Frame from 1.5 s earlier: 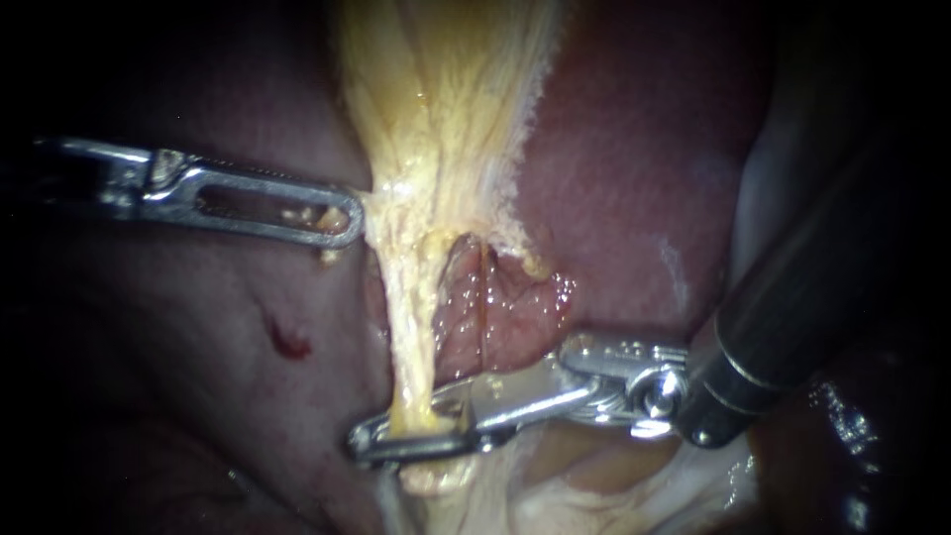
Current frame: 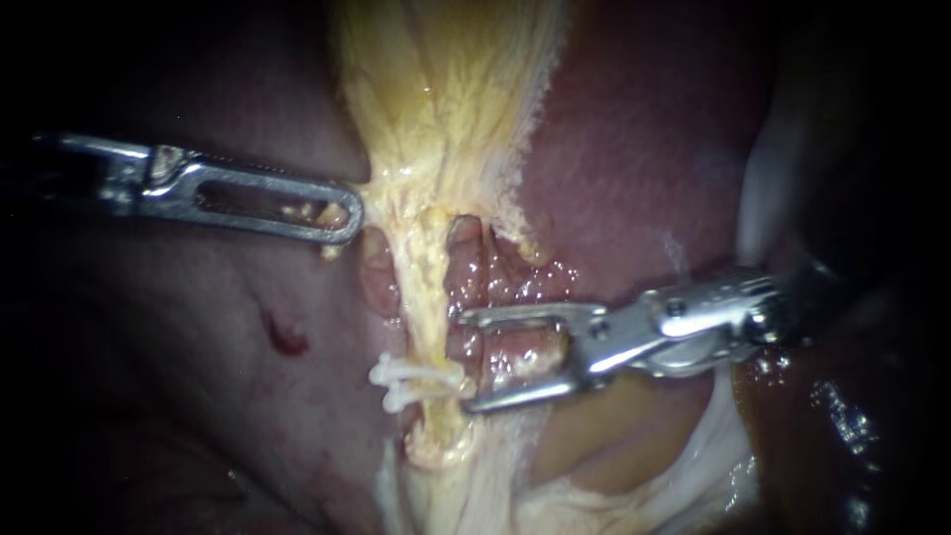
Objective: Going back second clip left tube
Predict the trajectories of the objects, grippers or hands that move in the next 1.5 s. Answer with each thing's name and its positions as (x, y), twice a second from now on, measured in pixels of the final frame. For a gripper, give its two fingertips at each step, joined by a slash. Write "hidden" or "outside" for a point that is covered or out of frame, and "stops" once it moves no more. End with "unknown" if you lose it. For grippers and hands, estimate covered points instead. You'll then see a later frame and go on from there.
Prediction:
white surgical clip: (416, 372) (421, 372) (427, 372) (437, 370)
pale yellow duct: (428, 324) (434, 326) (444, 327) (458, 327)
left gripper: (363, 214)/(358, 220) (377, 220)/(372, 226) (404, 228)/(398, 234) (447, 242)/(441, 247)
right gripper: (455, 317)/(465, 406) (532, 285)/(540, 378) (578, 266)/(586, 361) (580, 266)/(587, 361)

